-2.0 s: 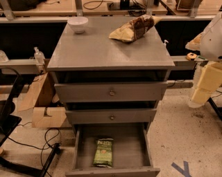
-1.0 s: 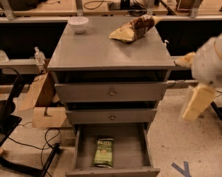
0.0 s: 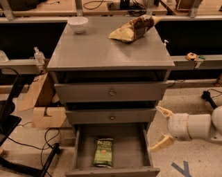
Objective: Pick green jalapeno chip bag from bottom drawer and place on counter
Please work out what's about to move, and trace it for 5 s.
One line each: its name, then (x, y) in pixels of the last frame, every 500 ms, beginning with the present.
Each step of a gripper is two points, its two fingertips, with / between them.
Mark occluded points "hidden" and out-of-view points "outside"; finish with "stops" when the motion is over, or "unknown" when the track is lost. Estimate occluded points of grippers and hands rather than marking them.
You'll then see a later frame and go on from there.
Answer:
robot gripper: (157, 107)/(149, 150) (158, 108)/(148, 149) (152, 110)/(142, 146) (146, 116)/(136, 146) (140, 125)/(132, 152) (132, 128)/(124, 154) (125, 131)/(117, 156) (115, 136)/(108, 158) (107, 139)/(101, 158) (101, 142)/(97, 156) (99, 146)/(96, 156)

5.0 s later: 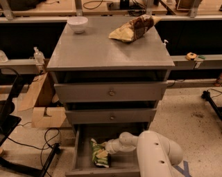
green jalapeno chip bag: (100, 154) (100, 154) (102, 153) (110, 152) (113, 150) (113, 148) (113, 147) (107, 137) (102, 120) (101, 106) (100, 92)
robot gripper: (99, 146)/(96, 156) (99, 146)/(96, 156) (101, 145)/(99, 155) (110, 142)/(109, 153) (113, 140)/(112, 152) (112, 137)/(112, 150) (112, 135)/(112, 148) (106, 124)/(105, 138) (102, 105)/(100, 121) (103, 92)/(99, 107) (102, 77)/(97, 92)

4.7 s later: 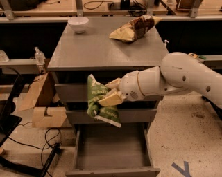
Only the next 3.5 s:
green jalapeno chip bag: (101, 102) (99, 87) (96, 73) (91, 56) (85, 39) (81, 25) (80, 19) (80, 18)
robot gripper: (103, 87)/(98, 102) (101, 72)/(96, 86) (99, 57)/(94, 71) (94, 42)/(88, 54) (89, 26)/(83, 37) (85, 13)/(79, 24) (85, 6)/(78, 17) (85, 5)/(78, 16)

